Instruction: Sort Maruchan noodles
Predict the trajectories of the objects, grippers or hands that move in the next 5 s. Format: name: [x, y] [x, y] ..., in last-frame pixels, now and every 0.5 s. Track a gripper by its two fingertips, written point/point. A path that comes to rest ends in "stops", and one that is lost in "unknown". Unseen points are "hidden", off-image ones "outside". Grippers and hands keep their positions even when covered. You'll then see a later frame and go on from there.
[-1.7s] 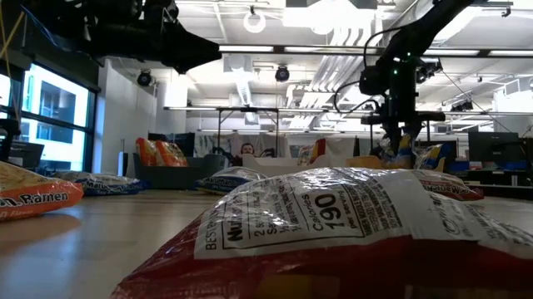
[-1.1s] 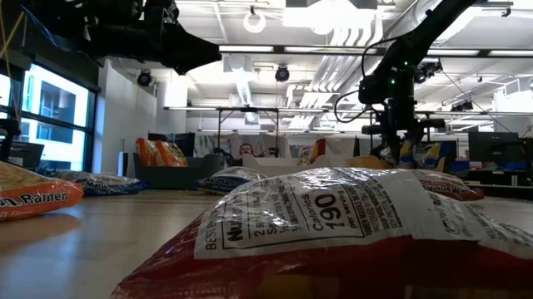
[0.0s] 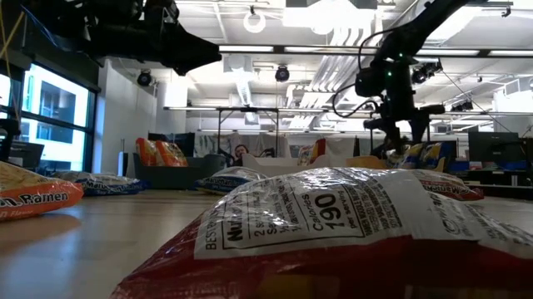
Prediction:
orange chicken ramen packet: [15, 191] [15, 191] [15, 191] [15, 191] [15, 191] [15, 191] [15, 191] [15, 191] [15, 191] [15, 191] [28, 191]
robot's left gripper: [222, 57]/[220, 49] [222, 58]/[220, 50] [221, 59]/[220, 51] [223, 60]/[221, 51] [234, 68]/[229, 60] [229, 100]/[220, 91] [115, 149]/[93, 130] outside outside outside outside
robot's right gripper: [399, 153]/[414, 149] [395, 146]/[408, 143] [376, 111]/[381, 109] [340, 99]/[340, 99] [357, 98]/[357, 98] [359, 92]/[359, 92] [358, 93]/[358, 95] [351, 121]/[351, 123] [350, 120]/[351, 122] stops

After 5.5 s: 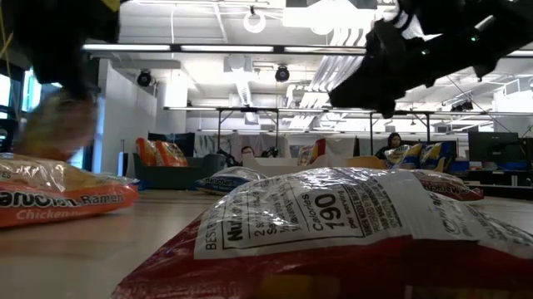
red ramen packet: [57, 129] [176, 118] [197, 106] [206, 97] [214, 90] [224, 86] [260, 113] [294, 138] [298, 152] [299, 157] [298, 159]
robot's left gripper: [87, 99]/[87, 99] [181, 83]/[181, 83] [195, 71]/[195, 71] [204, 57]/[204, 57] [208, 50]/[208, 50] [205, 53]/[208, 48] [186, 56]/[192, 49] stops
robot's right gripper: [329, 96]/[330, 102] [244, 77]/[253, 99] [198, 86]/[216, 100] [186, 75]/[203, 94] [192, 88]/[204, 100] [212, 86]/[219, 93] [262, 102]/[271, 106] [282, 143]/[291, 146] [285, 163]/[294, 165] [287, 166]/[300, 169] [283, 160]/[300, 163]

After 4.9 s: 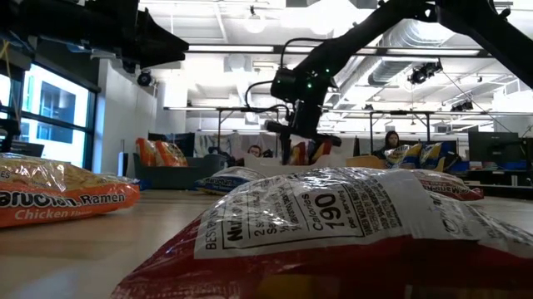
robot's left gripper: [186, 55]/[189, 47] [186, 54]/[189, 46] [186, 54]/[189, 46] [186, 57]/[189, 49] [186, 58]/[189, 50] [186, 60]/[189, 52] [185, 66]/[188, 59] [184, 67]/[187, 60] [185, 68]/[189, 62] stops
robot's right gripper: [285, 165]/[302, 168] [293, 151]/[310, 152] [299, 137]/[315, 137] [275, 147]/[276, 148] [291, 157]/[292, 157] [289, 117]/[289, 117] [250, 124]/[250, 124] [321, 137]/[321, 137] outside outside outside

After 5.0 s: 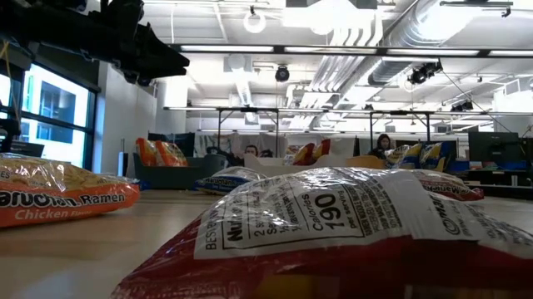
orange ramen packet: hidden hidden hidden hidden hidden [515, 206] [515, 206] [509, 204] [465, 187] [410, 169] [315, 145]
robot's left gripper: [187, 71]/[190, 63] [187, 71]/[190, 64] [187, 71]/[190, 64] [188, 66]/[191, 58] [189, 65]/[191, 56] [207, 73]/[207, 61] [234, 104]/[234, 94] [243, 102]/[244, 92] [241, 106]/[241, 92] [239, 105]/[237, 87] [235, 116]/[234, 91]
robot's right gripper: outside outside outside outside outside outside outside outside outside [411, 174]/[411, 174] [309, 134]/[309, 134]

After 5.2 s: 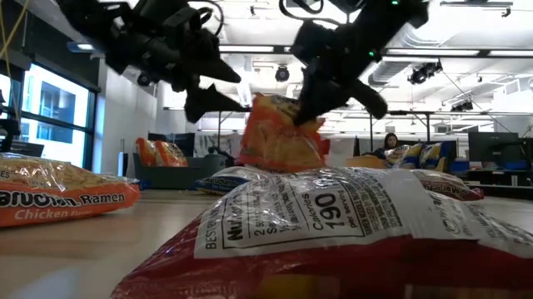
orange ramen packet: [283, 136] [260, 138] [258, 138] [258, 138] [255, 127] [245, 124] [220, 129] [192, 137] [189, 152] [185, 157] [183, 159]
robot's left gripper: [242, 108]/[241, 83] [251, 102]/[253, 86] [263, 126]/[268, 114] [261, 128]/[266, 116] [249, 138]/[253, 129] [243, 130]/[244, 128] [201, 103]/[202, 103] [192, 137]/[194, 137] [189, 153]/[191, 153] [186, 162]/[188, 162] [186, 161]/[192, 163]
robot's right gripper: [294, 123]/[294, 123] [270, 125]/[270, 125] [270, 127]/[270, 127] [267, 124]/[267, 124] [254, 104]/[254, 104] [268, 105]/[265, 94] [310, 77]/[310, 73] [318, 75]/[318, 75] [321, 79]/[321, 79] [324, 81]/[324, 81] [325, 82]/[325, 82]

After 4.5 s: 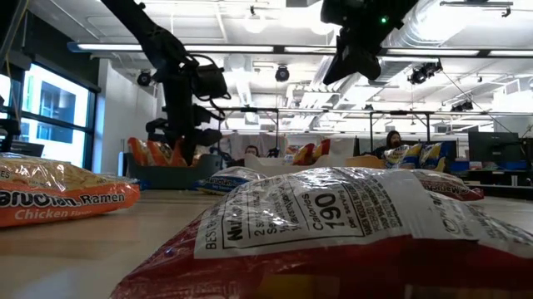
orange ramen packet: [185, 158] [183, 159] [180, 159] [177, 158] [173, 156] [173, 159] [172, 160] [170, 161] [170, 161] [170, 161] hidden
robot's left gripper: [186, 162]/[188, 163] [186, 161]/[193, 163] [181, 159]/[189, 163] [182, 157]/[182, 158] [177, 155]/[180, 156] [175, 150]/[185, 154] [175, 118]/[185, 122] [176, 131]/[183, 133] [188, 145]/[191, 141] [204, 168]/[209, 174] [215, 183]/[214, 196]
robot's right gripper: [324, 82]/[324, 82] [325, 82]/[325, 82] [326, 85]/[326, 85] [327, 86]/[327, 86] [326, 88]/[326, 88] [328, 90]/[328, 90] [327, 94]/[327, 94] [307, 104]/[307, 104] [305, 101]/[305, 101] [306, 110]/[306, 110] [305, 109]/[305, 109]

